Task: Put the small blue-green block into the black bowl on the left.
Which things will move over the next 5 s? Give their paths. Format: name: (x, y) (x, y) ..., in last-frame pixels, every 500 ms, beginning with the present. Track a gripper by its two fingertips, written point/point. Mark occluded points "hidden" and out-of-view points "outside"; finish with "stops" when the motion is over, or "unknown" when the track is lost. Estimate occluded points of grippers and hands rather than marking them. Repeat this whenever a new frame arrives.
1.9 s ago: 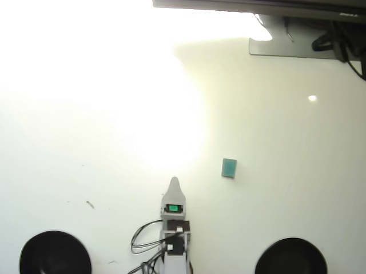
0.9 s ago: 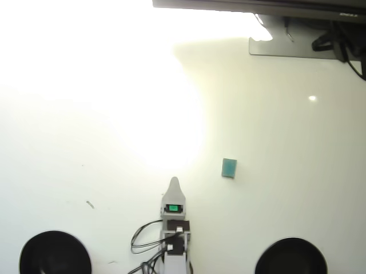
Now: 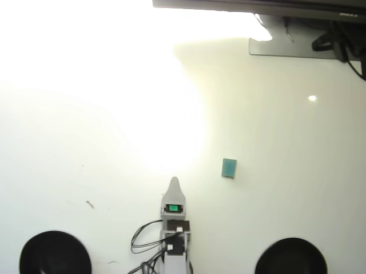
small blue-green block: (229, 168) (229, 168) (229, 168) (229, 168) (229, 168) (229, 168) (229, 168) (233, 168) (192, 180) (138, 194) (84, 209)
gripper: (175, 178)/(172, 196) (174, 178)/(172, 197) (172, 172)/(172, 189) (178, 166)/(187, 180) (205, 160)/(215, 177) (229, 156)/(238, 174) (220, 152)/(232, 169) (228, 157)/(235, 168) (198, 153)/(203, 157) (130, 153)/(136, 153) (79, 196)/(85, 193)

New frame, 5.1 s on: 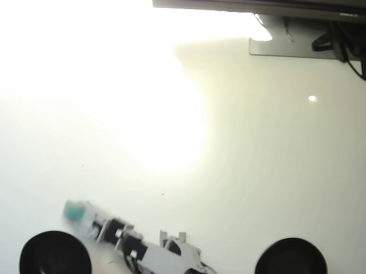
small blue-green block: (74, 212) (69, 230) (63, 248) (58, 266) stops
gripper: (73, 209)/(78, 205) (57, 258)/(60, 252) outside/(65, 269) outside/(54, 265) (51, 221)/(62, 215) (116, 157)/(122, 162) (164, 162)/(164, 170) (173, 170)/(171, 182) (175, 169)/(173, 186) (175, 172)/(173, 190) (175, 174)/(173, 192)

